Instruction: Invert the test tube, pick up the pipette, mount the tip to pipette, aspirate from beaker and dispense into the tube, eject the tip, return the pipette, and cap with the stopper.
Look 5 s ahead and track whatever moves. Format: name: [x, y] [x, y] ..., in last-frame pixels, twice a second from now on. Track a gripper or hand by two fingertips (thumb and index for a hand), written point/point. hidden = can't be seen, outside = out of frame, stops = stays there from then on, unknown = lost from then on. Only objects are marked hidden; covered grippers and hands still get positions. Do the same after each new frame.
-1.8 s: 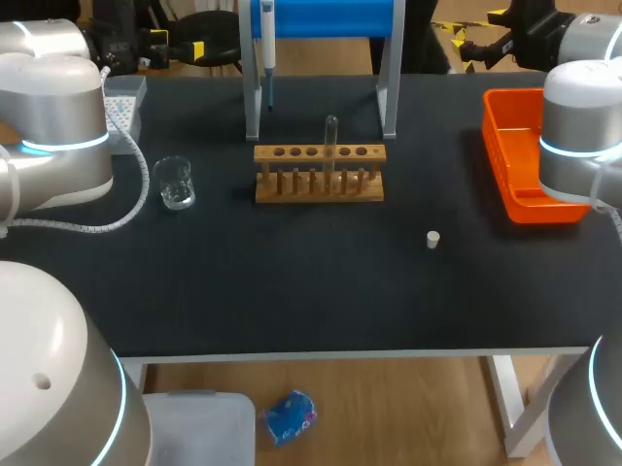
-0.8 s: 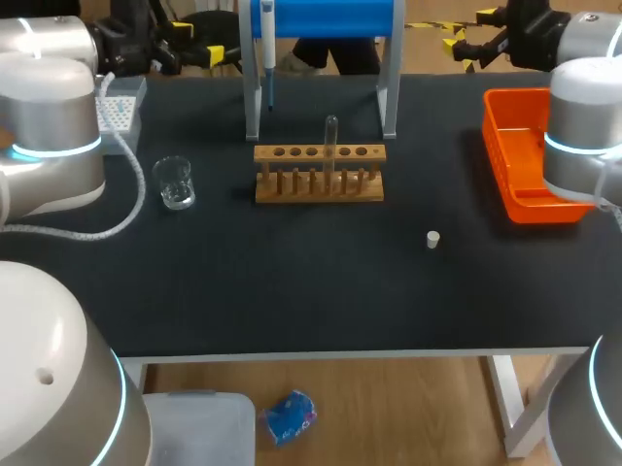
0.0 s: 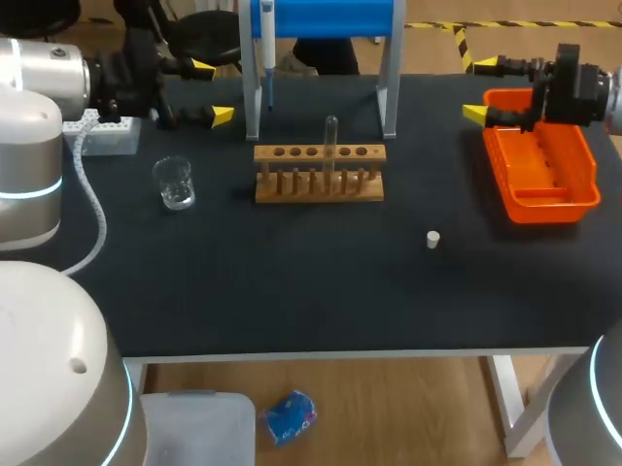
clear glass test tube: [329, 155] [329, 155] [329, 155] [329, 155] [329, 155] [330, 155] [330, 154] [330, 149] [330, 141] [329, 134] [331, 122]
robot's left gripper: [216, 74]/[231, 109] [229, 86]/[241, 123] [233, 104]/[246, 140] stops
robot's right gripper: [460, 108]/[468, 71] [447, 123]/[451, 86] [410, 140]/[407, 102] [355, 141]/[348, 111] [335, 156]/[324, 125] [323, 148]/[318, 135] [322, 142]/[320, 135] [320, 140]/[318, 133] [319, 130]/[318, 124] [319, 121]/[317, 114] [321, 109]/[320, 103]

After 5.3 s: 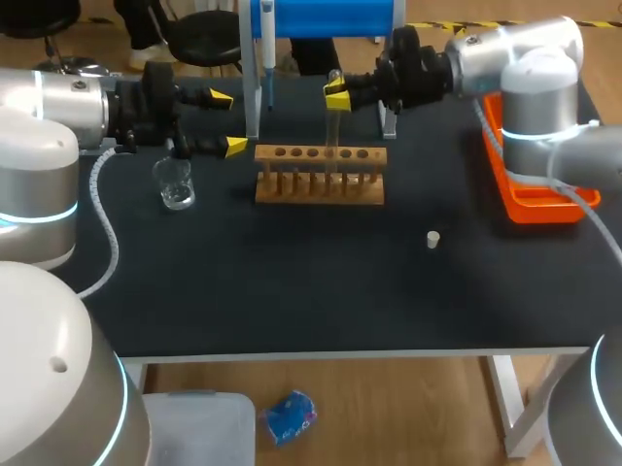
clear glass test tube: [332, 115] [342, 103] [346, 100] [350, 93] [346, 99] [342, 107] [346, 108] stops
robot's left gripper: [233, 104]/[246, 139] [233, 104]/[246, 139] [233, 104]/[246, 139] [233, 104]/[246, 139] [233, 104]/[246, 139] [233, 104]/[246, 139] [233, 104]/[246, 139] [234, 99]/[247, 137] [255, 94]/[268, 146] [291, 103]/[297, 158] [294, 103]/[305, 151]
robot's right gripper: [323, 100]/[321, 94] [332, 85]/[330, 78] [336, 69]/[335, 65] [334, 58]/[334, 61] [333, 54]/[332, 61] [329, 71]/[326, 80] stops

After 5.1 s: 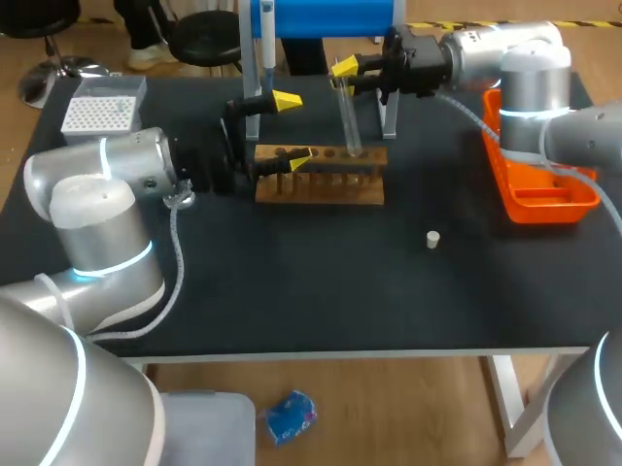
robot's left gripper: [301, 105]/[310, 151] [338, 114]/[330, 154] [355, 118]/[349, 154] [357, 115]/[350, 151] [362, 109]/[354, 146] [367, 113]/[361, 139] [366, 124]/[364, 132] stops
robot's right gripper: [330, 74]/[329, 82] [330, 74]/[329, 82] [330, 74]/[329, 83] [327, 81]/[327, 90] [327, 80]/[327, 89] [327, 80]/[327, 89] [327, 80]/[327, 89] [328, 70]/[326, 98] [361, 51]/[354, 81] [379, 73]/[371, 79] [395, 104]/[394, 87]

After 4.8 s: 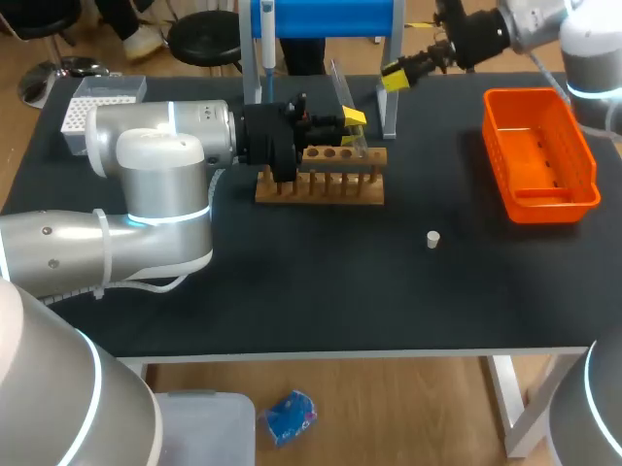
clear glass test tube: [348, 109] [349, 109] [349, 109] [351, 110] [356, 87] [339, 92] [331, 91] [329, 87] [329, 88] [330, 97] [331, 106]
robot's left gripper: [366, 123]/[364, 131] [366, 123]/[364, 131] [366, 123]/[364, 131] [367, 116]/[365, 126] [369, 77]/[370, 89] [357, 77]/[359, 89] [341, 67]/[343, 76] [337, 66]/[339, 74] [338, 64]/[341, 70] [339, 69]/[341, 76] [341, 82]/[343, 88]
robot's right gripper: [380, 86]/[378, 78] [408, 129]/[406, 102] [405, 140]/[404, 108] stops

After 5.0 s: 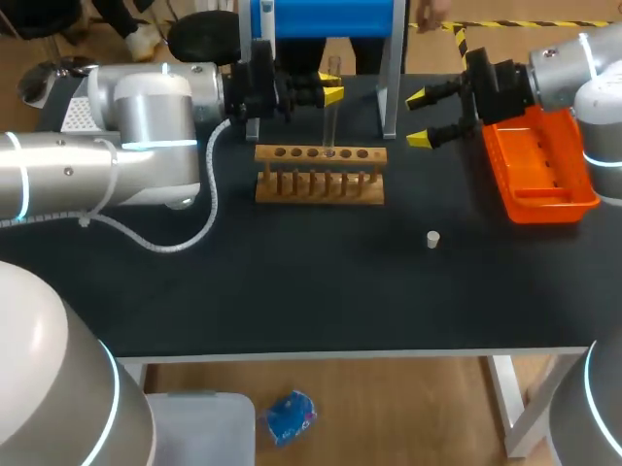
clear glass test tube: [331, 106] [332, 107] [332, 108] [332, 113] [330, 117] [329, 121] [328, 125] [328, 128] [329, 131] [329, 142] [329, 145]
human hand: [419, 21]/[421, 32] [412, 22]/[414, 34] [405, 23]/[407, 37] [404, 20]/[406, 34] [405, 23]/[406, 36] [405, 28]/[407, 39] stops
robot's left gripper: [341, 82]/[343, 88] [343, 78]/[345, 85] [342, 86]/[344, 92] [342, 89]/[344, 96] [339, 93]/[341, 99] [336, 97]/[339, 103] [339, 103]/[342, 109] [337, 105]/[339, 111] [337, 110]/[339, 116] [336, 111]/[341, 120] [328, 101]/[341, 126]

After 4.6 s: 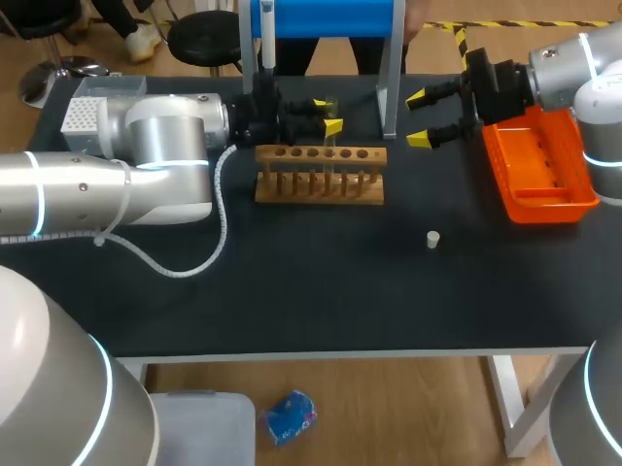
robot's left gripper: [335, 109]/[342, 121] [327, 102]/[341, 127] [324, 97]/[338, 126] [321, 93]/[334, 124] [293, 76]/[308, 108] [258, 70]/[275, 103] [190, 65]/[217, 92] [111, 63]/[148, 84] [79, 70]/[120, 85] [33, 74]/[78, 79] [55, 79]/[98, 80]

